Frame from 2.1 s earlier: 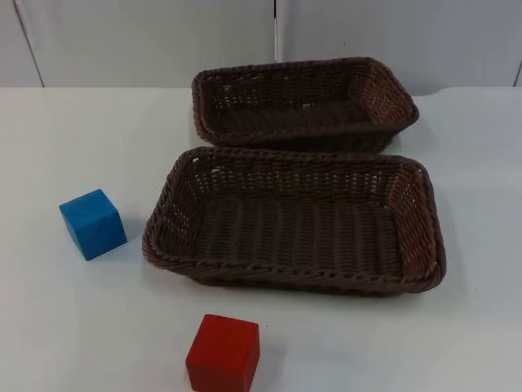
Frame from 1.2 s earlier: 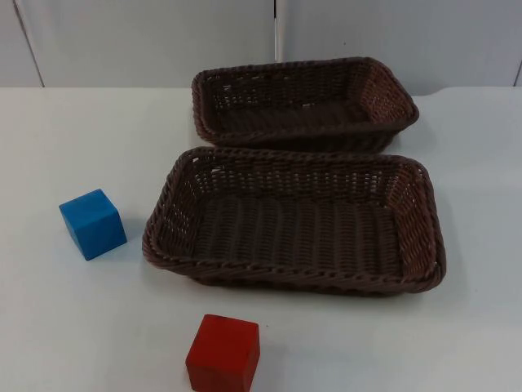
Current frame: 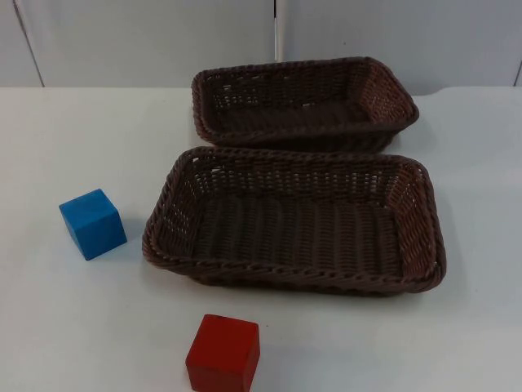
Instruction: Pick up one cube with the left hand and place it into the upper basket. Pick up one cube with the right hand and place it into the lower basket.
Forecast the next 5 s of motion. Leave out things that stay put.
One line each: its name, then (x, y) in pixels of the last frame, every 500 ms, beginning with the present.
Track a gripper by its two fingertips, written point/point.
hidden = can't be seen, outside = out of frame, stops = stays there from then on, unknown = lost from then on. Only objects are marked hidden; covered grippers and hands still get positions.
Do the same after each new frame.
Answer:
blue cube: (93, 224) (93, 224) (93, 224) (93, 224) (93, 224) (93, 224) (93, 224) (93, 224) (88, 194) (78, 139) (68, 84)
robot's left gripper: outside outside outside/(42, 93) outside/(70, 106) (29, 149)/(105, 123) (21, 193)/(99, 170) (55, 208)/(127, 181) (67, 236)/(136, 210) (88, 230)/(124, 214) (78, 179)/(116, 162) (51, 82)/(93, 67)

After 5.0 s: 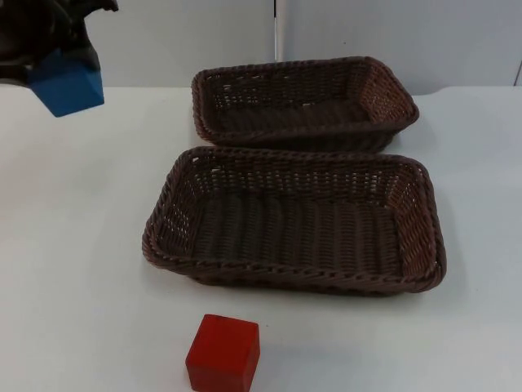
blue cube: (67, 81) (80, 82) (94, 82) (117, 57) (178, 41) (247, 49) (263, 85) (264, 110) (269, 111) stops
robot's left gripper: (48, 81)/(92, 67) (44, 94)/(89, 85) (72, 92)/(115, 83) (102, 47)/(142, 38) (174, 31)/(209, 25) (249, 38)/(281, 35) (254, 80)/(283, 80) (254, 102)/(282, 102) (247, 75)/(294, 74) outside outside

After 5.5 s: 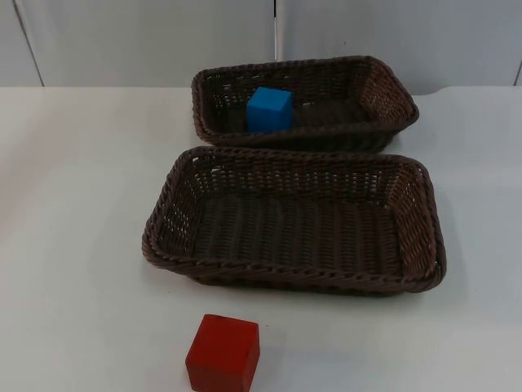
robot's left gripper: outside outside outside outside outside/(147, 6) outside outside/(2, 46) outside outside stops

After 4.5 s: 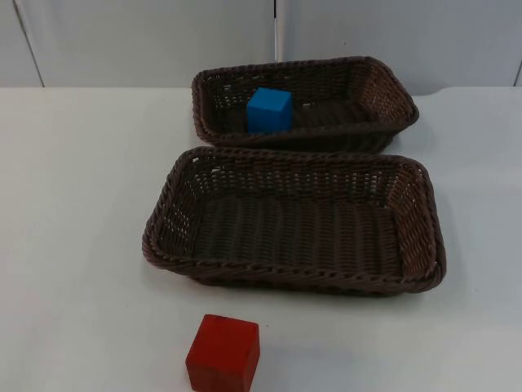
red cube: (223, 354) (223, 354) (223, 354) (223, 354) (223, 354) (223, 354) (223, 354) (223, 354) (223, 354) (223, 354) (230, 332)
robot's right gripper: outside outside outside outside outside (398, 355)/(450, 289) (250, 376)/(297, 293) outside/(247, 332) outside/(225, 322) outside/(228, 346) (222, 370)/(236, 319)

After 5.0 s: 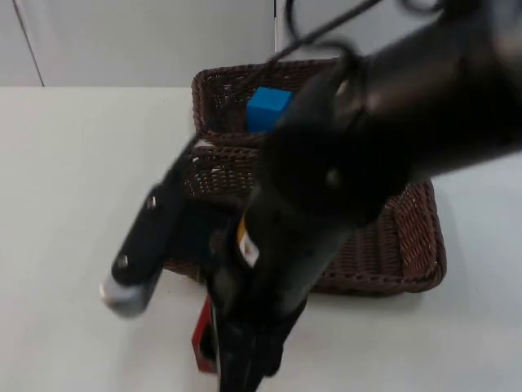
red cube: (230, 332) (223, 250) (223, 248) (268, 219) (314, 192) (353, 186) (338, 204) (318, 217) (313, 221) stops
robot's right gripper: (222, 370)/(236, 319) (209, 284)/(229, 232) (208, 284)/(234, 235) (234, 253)/(263, 213) (295, 205)/(326, 177) (344, 184)/(376, 162) (313, 215)/(342, 197) (298, 235)/(326, 218) (285, 221)/(331, 196) (287, 101)/(342, 81) (344, 32)/(408, 13)

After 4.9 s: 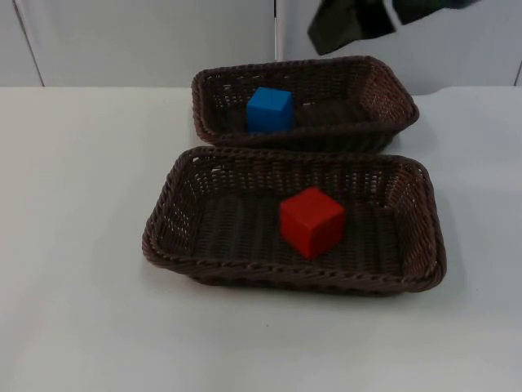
robot's right gripper: (328, 39)/(390, 21) outside (474, 33)/outside outside outside outside outside outside outside outside outside

